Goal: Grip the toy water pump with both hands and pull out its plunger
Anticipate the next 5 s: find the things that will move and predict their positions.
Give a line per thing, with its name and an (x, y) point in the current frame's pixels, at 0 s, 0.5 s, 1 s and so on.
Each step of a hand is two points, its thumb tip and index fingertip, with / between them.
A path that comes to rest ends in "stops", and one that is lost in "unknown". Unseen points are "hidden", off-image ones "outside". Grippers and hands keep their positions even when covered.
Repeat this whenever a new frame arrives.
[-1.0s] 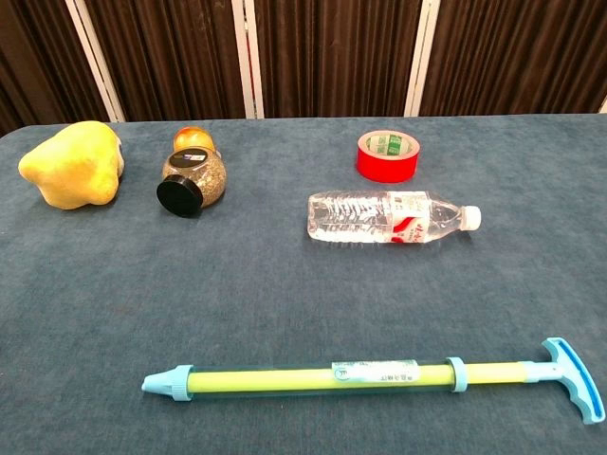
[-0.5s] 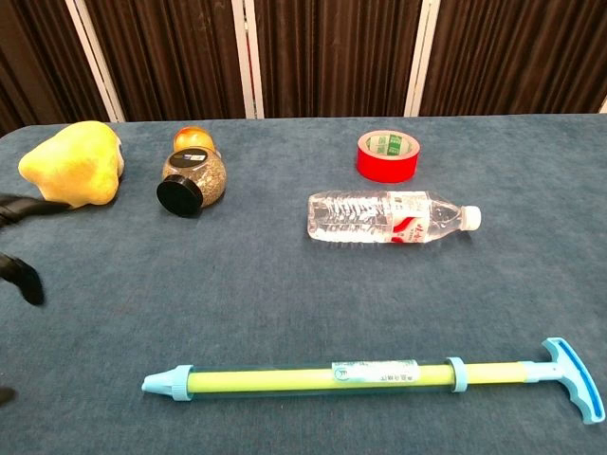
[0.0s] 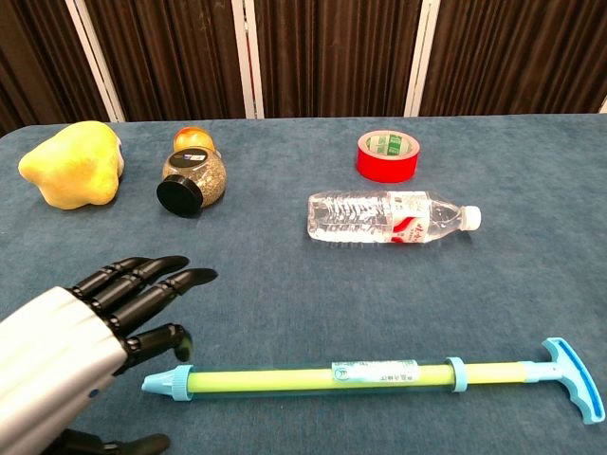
blue and yellow toy water pump: (374, 377) (374, 377) (378, 366) (379, 355) (389, 354) (385, 328) (381, 329) (376, 336) (381, 336) (386, 324) (380, 282)
left robot hand: (168, 441)/(185, 358) (224, 405)/(233, 330) (234, 385)/(241, 315) (217, 352)/(220, 294) (230, 355)/(226, 320) (241, 352)/(233, 317) (239, 356)/(229, 318) (235, 366)/(225, 328) (241, 366)/(231, 328) (234, 355)/(224, 313) (187, 326)/(178, 282)
right robot hand: outside outside outside outside outside outside (594, 360)/(579, 293) (535, 377)/(504, 315) (508, 370)/(494, 319) (510, 341)/(522, 309) (546, 297)/(562, 251)

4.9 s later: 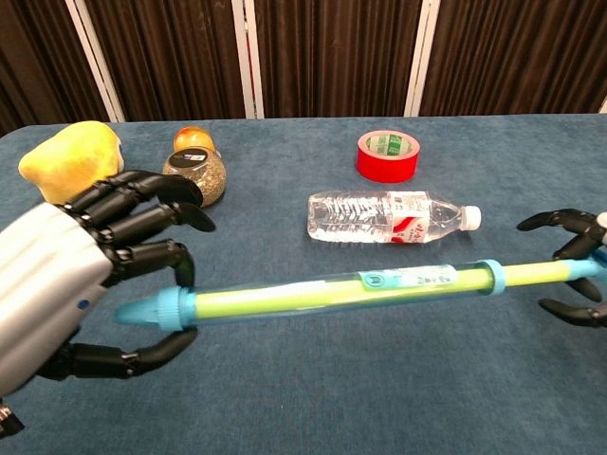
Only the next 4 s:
blue and yellow toy water pump: (381, 287) (374, 259) (361, 230) (339, 222) (313, 213) (308, 204) (296, 260) (310, 285) (318, 300)
left robot hand: (195, 332)/(186, 287) (156, 305)/(148, 262) (96, 287)/(86, 241) outside outside outside (16, 283)/(0, 241) outside outside
right robot hand: (541, 302)/(556, 258) (569, 275)/(586, 224) (595, 239)/(605, 191) (591, 235)/(605, 188) (584, 227)/(605, 183) (586, 226)/(605, 182) (591, 273)/(605, 232) outside outside

